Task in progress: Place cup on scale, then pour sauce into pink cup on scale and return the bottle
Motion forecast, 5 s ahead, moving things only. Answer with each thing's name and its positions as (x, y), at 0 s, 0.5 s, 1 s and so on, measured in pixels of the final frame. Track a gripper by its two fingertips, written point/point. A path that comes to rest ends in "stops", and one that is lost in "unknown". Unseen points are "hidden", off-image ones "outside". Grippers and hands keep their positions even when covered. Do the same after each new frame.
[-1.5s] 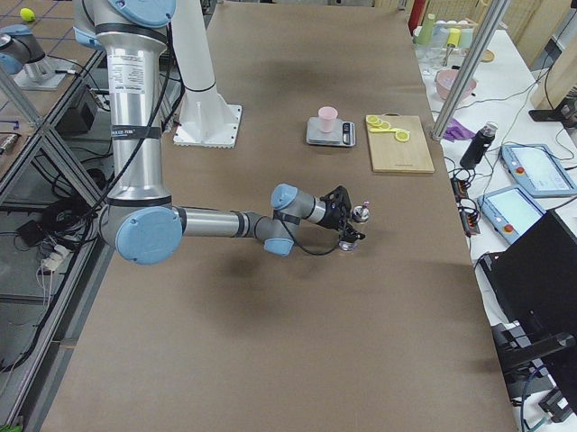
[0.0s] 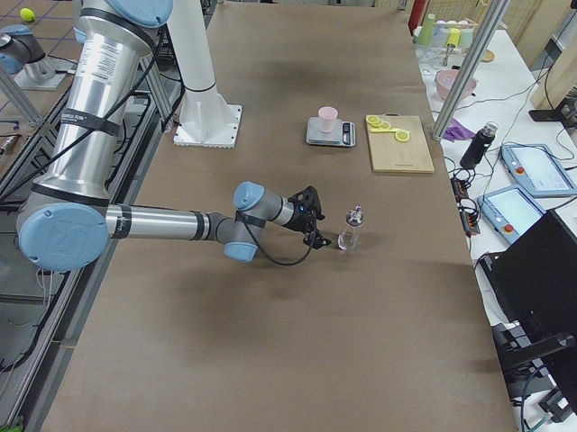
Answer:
robot's left gripper: outside/(338, 5) outside/(338, 5) outside/(338, 5) outside outside outside outside outside outside outside outside
robot's right gripper: (324, 220)/(330, 243) (313, 203)/(317, 231) (351, 189)/(353, 220) (388, 214)/(393, 247) (367, 265)/(370, 298) (333, 261)/(331, 293) (321, 279)/(318, 311) (323, 282)/(321, 314) (324, 280)/(322, 313) stops

